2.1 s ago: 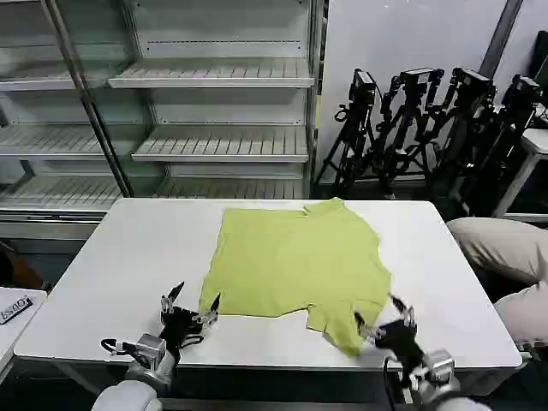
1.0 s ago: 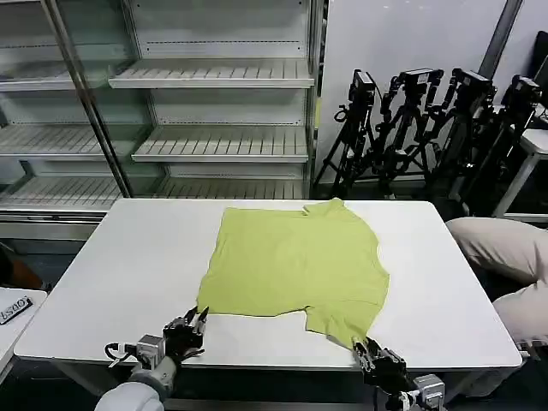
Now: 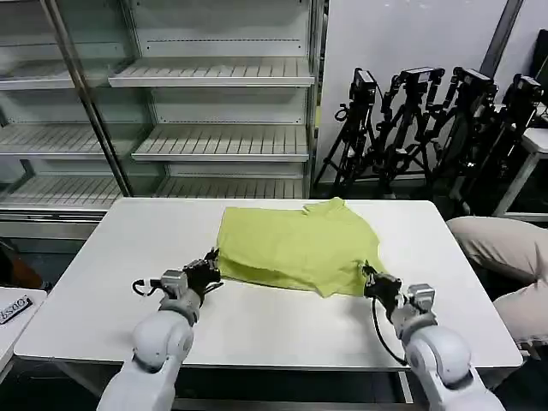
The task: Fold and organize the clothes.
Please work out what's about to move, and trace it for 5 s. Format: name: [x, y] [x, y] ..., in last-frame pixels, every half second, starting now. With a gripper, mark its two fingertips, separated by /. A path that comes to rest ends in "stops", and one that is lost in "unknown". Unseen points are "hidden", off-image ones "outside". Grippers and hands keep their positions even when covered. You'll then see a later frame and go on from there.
lime green T-shirt: [299, 248] [299, 245] [299, 244] [299, 244] [301, 245] [298, 256] [291, 274] [293, 281] stops
robot's left gripper: [218, 249]/[218, 249] [223, 244]/[224, 244] [207, 243]/[233, 244] [219, 258]/[219, 258] [222, 264]/[222, 264] [218, 277]/[218, 277] [186, 306]/[186, 306] [167, 305]/[199, 310] [188, 257]/[218, 263] [210, 227]/[235, 233] [209, 223]/[232, 228]
robot's right gripper: [360, 259]/[360, 259] [360, 243]/[360, 243] [353, 243]/[379, 240] [370, 265]/[370, 265] [374, 274]/[374, 274] [374, 283]/[374, 283] [367, 311]/[367, 311] [361, 313]/[392, 305] [357, 253]/[387, 248] [349, 222]/[375, 220] [340, 221]/[364, 219]

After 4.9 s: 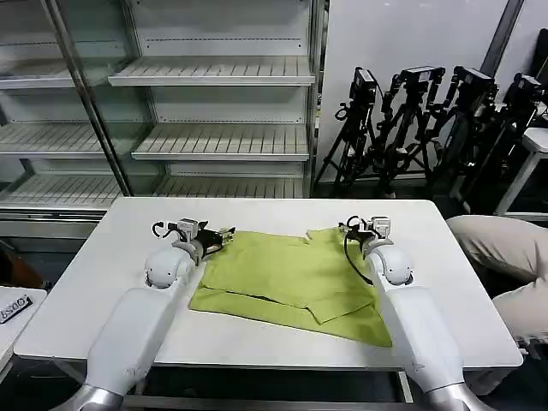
lime green T-shirt: [292, 283] [289, 280] [286, 278] [284, 277] [284, 282] [284, 288] [284, 291] [284, 291] [284, 291] [280, 291] [244, 288]
robot's left gripper: [210, 221]/[234, 226] [220, 227]/[220, 227] [222, 230]/[222, 230] [216, 229]/[216, 229] [209, 236]/[209, 236] [204, 249]/[204, 249] [194, 256]/[220, 264] [196, 254]/[223, 262] [209, 270]/[210, 270] [209, 276]/[210, 276] [159, 266]/[159, 266]
robot's right gripper: [341, 219]/[366, 217] [349, 222]/[349, 222] [343, 224]/[343, 224] [343, 217]/[343, 217] [346, 227]/[346, 227] [346, 253]/[346, 253] [343, 264]/[356, 262] [339, 270]/[368, 264] [344, 272]/[375, 265] stops

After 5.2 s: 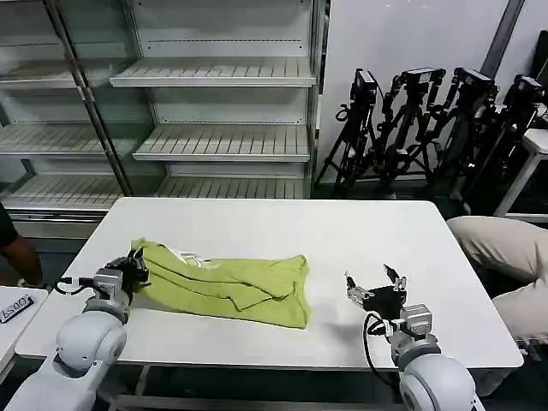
lime green T-shirt: [222, 286] [234, 288] [247, 289] [259, 291] [259, 291] [259, 291] [231, 286] [184, 278] [137, 270] [139, 267] [202, 278]
robot's left gripper: [142, 250]/[142, 250] [212, 251]/[212, 251] [271, 257]/[271, 257] [275, 250]/[303, 264] [245, 242]/[275, 252] [212, 264]/[240, 268] [222, 275]/[222, 275] [223, 276]/[224, 276] [140, 249]/[140, 249] [146, 245]/[147, 245] [239, 258]/[239, 258]
robot's right gripper: [347, 269]/[379, 262] [354, 265]/[386, 257] [360, 262]/[392, 255] [360, 260]/[393, 253] [362, 259]/[395, 251] [363, 257]/[396, 250] [365, 255]/[399, 248] [366, 257]/[399, 250] [360, 254]/[393, 247] [364, 253]/[397, 246] [366, 245]/[400, 237]

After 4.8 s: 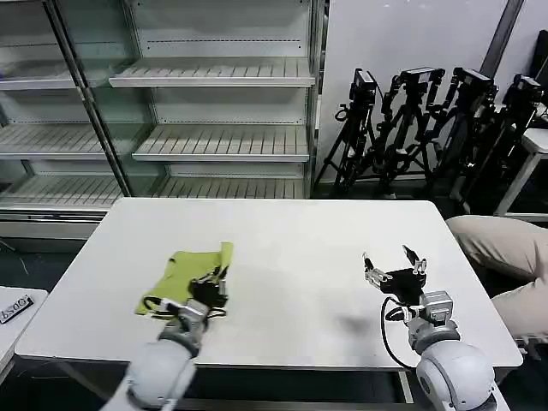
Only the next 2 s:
lime green T-shirt: [187, 281] [224, 274] [256, 278] stops
robot's left gripper: [220, 267]/[220, 267] [256, 247]/[256, 248] [260, 236]/[291, 238] [199, 216]/[230, 219] [153, 215]/[184, 221]
robot's right gripper: [365, 251]/[398, 243] [369, 234]/[402, 227] [374, 225]/[407, 219] [366, 222]/[398, 215] [358, 224]/[389, 217]

